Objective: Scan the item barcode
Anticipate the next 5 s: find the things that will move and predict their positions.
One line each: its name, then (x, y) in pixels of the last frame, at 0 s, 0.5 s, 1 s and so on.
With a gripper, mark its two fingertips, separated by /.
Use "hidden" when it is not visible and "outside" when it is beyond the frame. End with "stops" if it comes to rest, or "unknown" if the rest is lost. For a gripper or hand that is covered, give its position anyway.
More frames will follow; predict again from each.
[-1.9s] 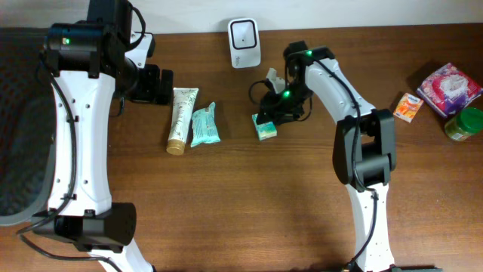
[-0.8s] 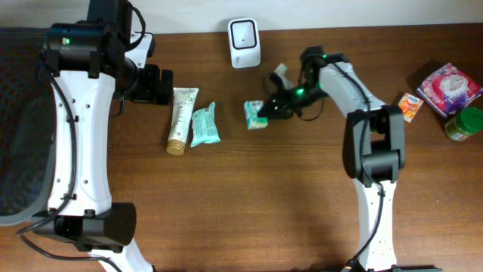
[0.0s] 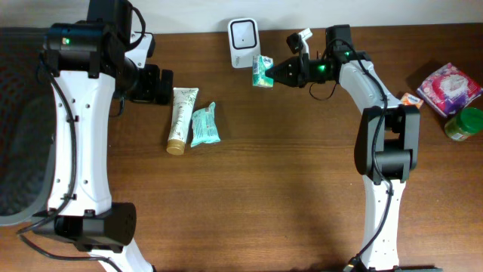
small teal and white tissue pack: (263, 72) (257, 72) (260, 68) (263, 65) (266, 62) hidden hidden hidden (418, 91) (427, 109) (431, 120)
robot's right gripper: (267, 74)/(267, 74) (263, 74)/(263, 74) (279, 63)/(279, 63) (279, 61)/(279, 61) (270, 64)/(270, 64) (291, 77)/(291, 77) (256, 23)/(256, 22) (266, 21)/(266, 21) (433, 92)/(433, 93) (439, 110)/(439, 110) (414, 95)/(428, 106)

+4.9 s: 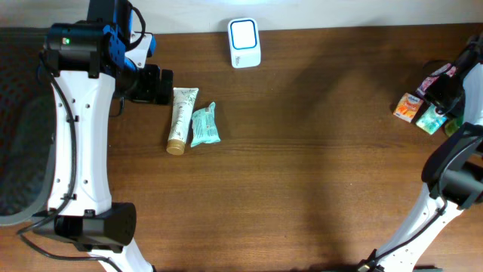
teal wipes pouch: (205, 125) (205, 125) (205, 125) (205, 126) (211, 127) (226, 130) (241, 134) (255, 138) (254, 116) (249, 87) (245, 62)
robot's right gripper: (427, 102)/(440, 112) (324, 82)/(345, 90) (215, 106)/(242, 106) (201, 119)/(224, 124) (201, 132)/(207, 134) (227, 131)/(227, 130) (268, 143)/(280, 133) (266, 134)/(287, 134) (258, 147)/(258, 147) (254, 78)/(254, 78) (256, 70)/(256, 70)

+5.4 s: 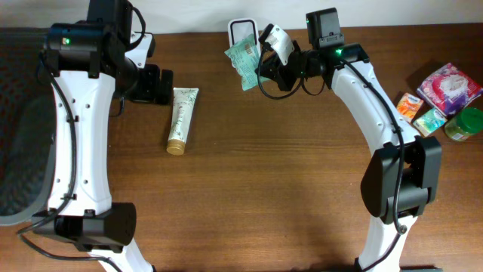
teal wipes pouch: (246, 62) (251, 73) (282, 84) (315, 96) (334, 104) (328, 103) (286, 106) (300, 128) (298, 129) (275, 70) (255, 25)
robot's right gripper: (257, 70)/(258, 70) (260, 78)/(260, 78) (319, 90)/(319, 90) (312, 110)/(338, 92) (340, 112)/(353, 103) (331, 104)/(332, 104) (279, 125)/(279, 125) (307, 105)/(327, 108) (288, 134)/(303, 130) (267, 53)/(267, 53) (245, 35)/(246, 35)

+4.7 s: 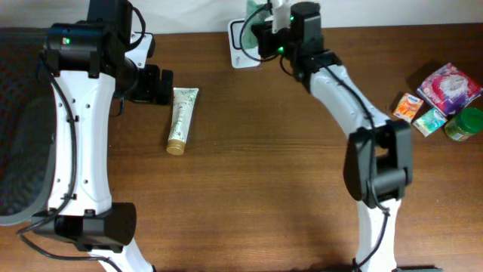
teal wipes pouch: (257, 18) (254, 32) (300, 59) (419, 112) stops
white tube with gold cap: (181, 121) (181, 121) (181, 121) (181, 121) (181, 121) (181, 121) (181, 121) (181, 121) (181, 121) (191, 118) (237, 134)
robot's left gripper: (125, 95)/(169, 97) (125, 94)/(169, 97) (125, 95)/(169, 97) (125, 95)/(169, 97) (125, 95)/(169, 97) (125, 95)/(169, 97) (125, 95)/(169, 97) (146, 83)/(187, 83) (169, 110)/(193, 109) (188, 125)/(190, 125) (246, 130)/(247, 130)
robot's right gripper: (251, 27)/(252, 27) (249, 33)/(251, 34) (317, 40)/(317, 40) (423, 105)/(424, 106) (420, 66)/(440, 91) (247, 74)/(276, 83) (374, 91)/(406, 111) (395, 94)/(426, 117) stops

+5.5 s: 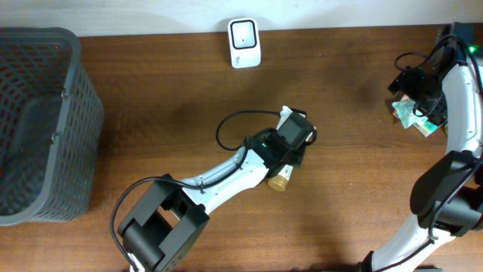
white tube with gold cap: (290, 153) (290, 154) (289, 153) (286, 152) (292, 154) (325, 166) (327, 168) (324, 168) (322, 168) (317, 163) (311, 157)
robot's left gripper: (282, 142)/(297, 146) (176, 118)/(214, 120) stops
robot's right gripper: (395, 94)/(426, 117) (395, 94)/(426, 117) (311, 132)/(338, 147) (278, 149)/(297, 164) (287, 158)/(287, 158) (334, 167)/(334, 167) (293, 151)/(330, 151) (311, 161)/(344, 164) (322, 159)/(323, 159) (326, 141)/(332, 142) (298, 127)/(334, 128)

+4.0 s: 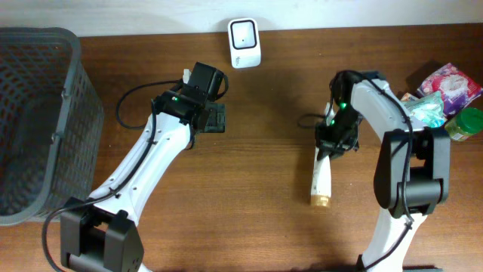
white tube with gold cap: (322, 168) (317, 163) (311, 157) (306, 154) (300, 156) (286, 160) (294, 160) (288, 160) (279, 138) (281, 123) (283, 98)
robot's right gripper: (322, 159)/(323, 159) (326, 141)/(332, 142) (298, 127)/(334, 128) (308, 142)/(326, 153) (299, 148)/(307, 156) (290, 155)/(290, 156) (284, 157)/(302, 158) (282, 157)/(284, 157) (271, 117)/(271, 117) (302, 127)/(303, 127) (292, 75)/(293, 75)

